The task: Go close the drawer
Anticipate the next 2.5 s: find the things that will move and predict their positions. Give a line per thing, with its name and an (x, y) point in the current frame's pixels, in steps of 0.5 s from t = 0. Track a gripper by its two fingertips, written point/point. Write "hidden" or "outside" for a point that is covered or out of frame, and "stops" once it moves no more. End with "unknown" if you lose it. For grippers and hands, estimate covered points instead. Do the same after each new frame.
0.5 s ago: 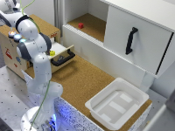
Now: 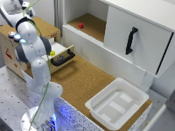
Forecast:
gripper: (32, 23)/(22, 25) (49, 32)/(39, 32) (63, 48)/(55, 44) (70, 58)/(63, 53) (72, 61)/(69, 58) (72, 61)/(72, 61)

